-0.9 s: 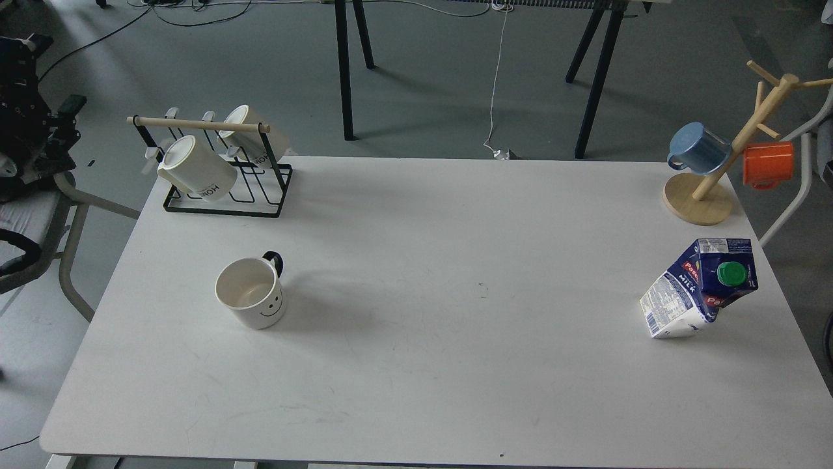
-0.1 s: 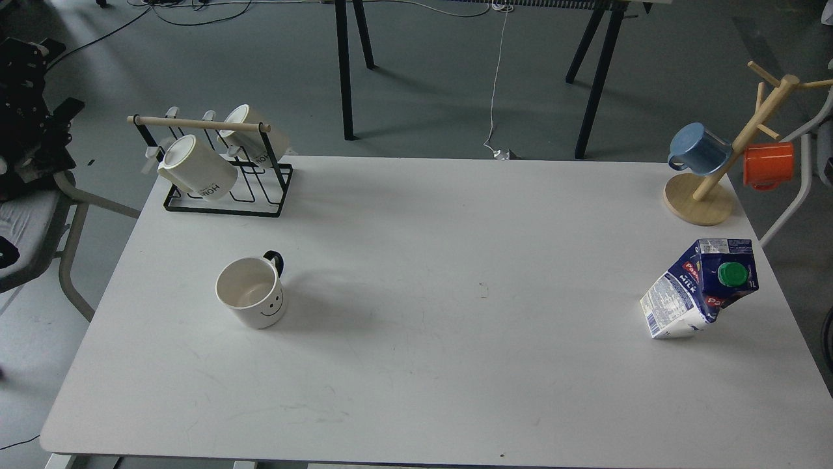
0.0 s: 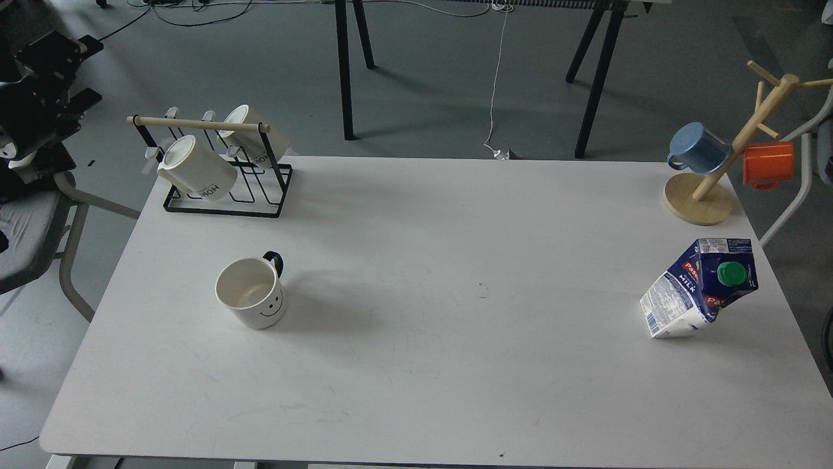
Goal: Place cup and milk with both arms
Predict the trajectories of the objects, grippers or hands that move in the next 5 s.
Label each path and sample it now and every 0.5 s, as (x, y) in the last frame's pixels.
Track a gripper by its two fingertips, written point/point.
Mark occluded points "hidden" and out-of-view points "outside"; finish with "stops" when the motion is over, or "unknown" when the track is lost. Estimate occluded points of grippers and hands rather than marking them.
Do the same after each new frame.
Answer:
white smiley mug with black handle: (251, 290) (251, 290) (251, 290) (251, 290) (253, 291) (258, 289) (310, 266) (444, 259) (447, 293) (445, 309) (444, 311)
robot's left gripper: (102, 51)/(99, 99) (222, 193)/(182, 193) (229, 254)/(190, 239) (250, 274)/(214, 261) (247, 278)/(234, 274) (245, 270)/(244, 269) (288, 218)/(287, 218) (430, 233)/(428, 233) (439, 279)/(434, 276) (437, 288)/(408, 273) (361, 145)/(348, 173)
robot's right gripper: outside outside outside/(832, 140) outside outside outside outside outside outside outside outside

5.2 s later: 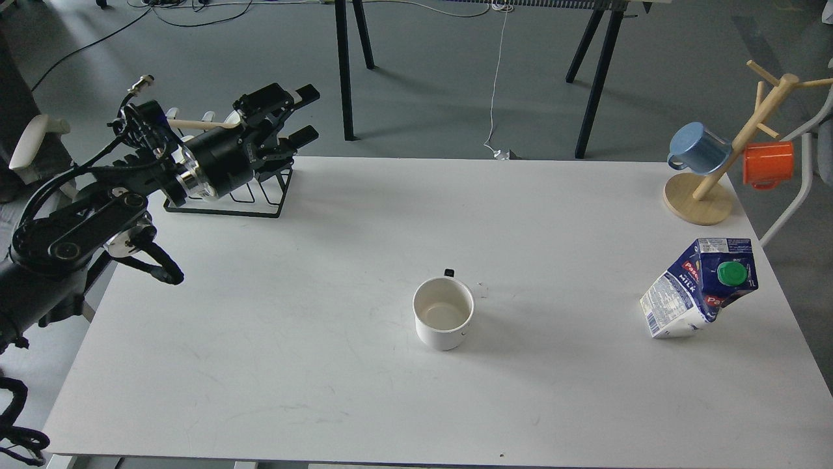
blue and white milk carton: (698, 287) (698, 287) (698, 287) (698, 287) (697, 286) (685, 282) (646, 270) (567, 266) (526, 286) (511, 289) (511, 290)
robot's left gripper: (306, 87)/(309, 128) (291, 96)/(296, 138) (297, 104)/(302, 145) (296, 117)/(301, 157) (290, 125)/(294, 164) (288, 132)/(292, 172) (288, 136)/(292, 176) (289, 150)/(289, 188) stops
robot's right gripper: outside outside/(818, 366) (753, 359)/(701, 377) (741, 314)/(689, 333) (719, 293)/(667, 310) (689, 288)/(665, 294) (663, 271)/(640, 278) (561, 273)/(540, 284) (539, 285)/(514, 301) (543, 285)/(503, 312) (565, 312)/(521, 346)

